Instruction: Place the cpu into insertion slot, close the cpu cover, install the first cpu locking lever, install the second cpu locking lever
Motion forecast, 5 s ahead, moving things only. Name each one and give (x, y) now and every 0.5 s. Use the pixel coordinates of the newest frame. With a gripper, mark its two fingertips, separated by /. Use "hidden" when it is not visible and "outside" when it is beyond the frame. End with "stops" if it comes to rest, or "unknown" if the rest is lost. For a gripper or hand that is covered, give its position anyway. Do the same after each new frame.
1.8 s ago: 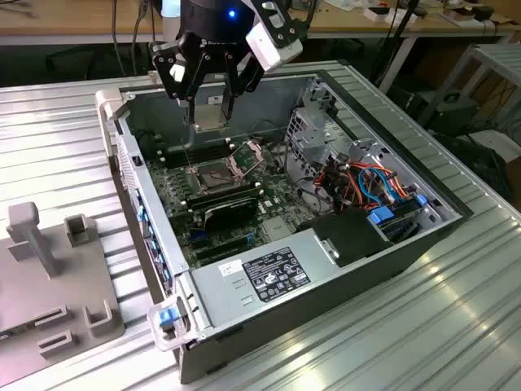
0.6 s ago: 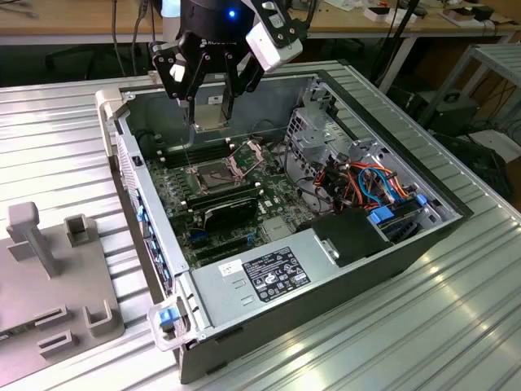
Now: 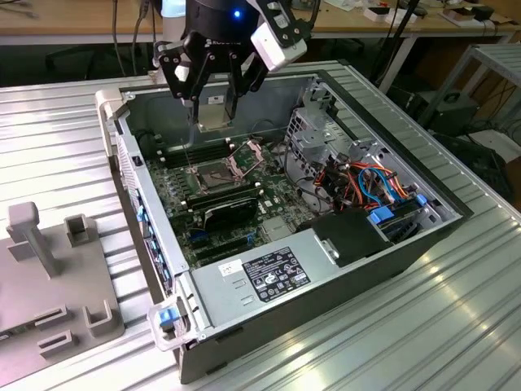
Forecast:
square silver CPU: (213, 117) (216, 117) (217, 116) (217, 114) (216, 113) (216, 113) (215, 111) (213, 109) (212, 107) stops
gripper: (227, 115)/(197, 119) (231, 115)/(201, 119) (232, 114)/(201, 118) (231, 112)/(201, 116) (231, 112)/(200, 116) (230, 111)/(200, 115) (229, 109)/(198, 112) (226, 105)/(196, 108) stops

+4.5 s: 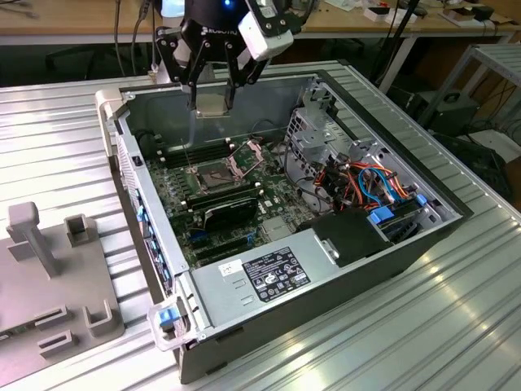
gripper: (227, 105)/(196, 106) (227, 106)/(196, 105) (228, 107)/(197, 105) (228, 108)/(197, 104) (229, 109)/(198, 104) (229, 110)/(199, 103) (229, 111)/(199, 103) (230, 111)/(201, 102) (232, 111)/(203, 101) stops

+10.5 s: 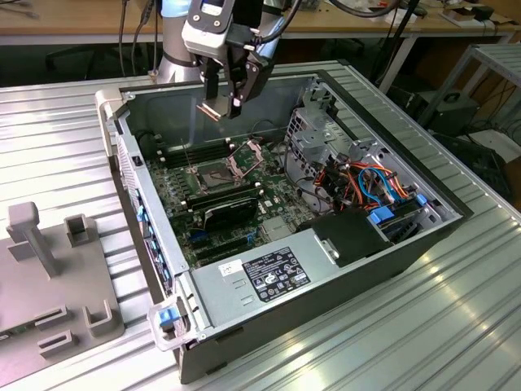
square silver CPU: (220, 107) (222, 107) (223, 107) (224, 107) (225, 107) (226, 107) (228, 106) stops
gripper: (233, 115)/(213, 99) (235, 115)/(215, 100) (237, 115)/(217, 99) (236, 117)/(219, 100) (238, 116)/(221, 99) (238, 116)/(223, 99) (238, 118)/(224, 100) stops

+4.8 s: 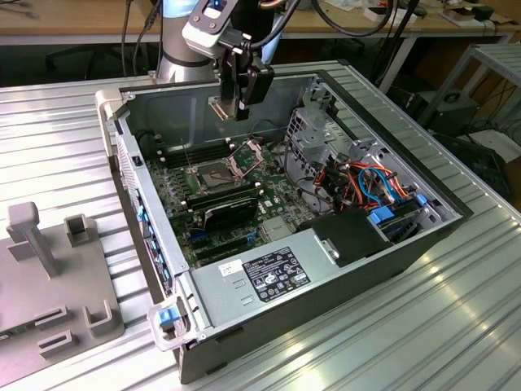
square silver CPU: (230, 107) (230, 109) (230, 110) (230, 110) (230, 111) (230, 112) (230, 112) (230, 112) (230, 113) (230, 118) (229, 122)
gripper: (241, 118)/(228, 101) (240, 119)/(227, 102) (240, 120)/(227, 103) (241, 120)/(228, 103) (240, 121)/(228, 104) (240, 122)/(227, 105) (240, 122)/(227, 105) (240, 122)/(227, 105) (240, 122)/(227, 106) (240, 127)/(227, 110) (238, 130)/(226, 113)

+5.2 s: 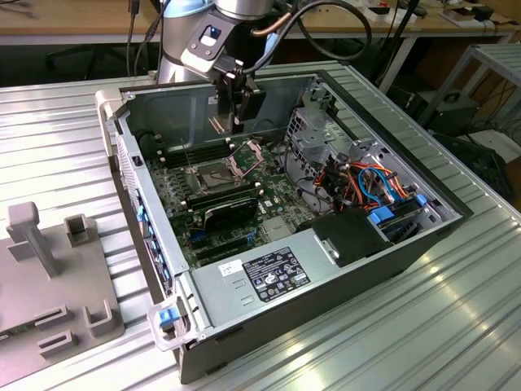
square silver CPU: (227, 123) (225, 127) (224, 129) (224, 129) (224, 129) (224, 131) (223, 132) (223, 133) (223, 135) (222, 137) (221, 140)
gripper: (237, 130)/(225, 114) (235, 134)/(223, 118) (233, 137)/(222, 121) (233, 137)/(222, 121) (233, 138)/(222, 121) (233, 138)/(222, 121) (233, 138)/(222, 122) (233, 140)/(222, 124) (232, 142)/(221, 126) (232, 143)/(221, 127) (230, 148)/(220, 132)

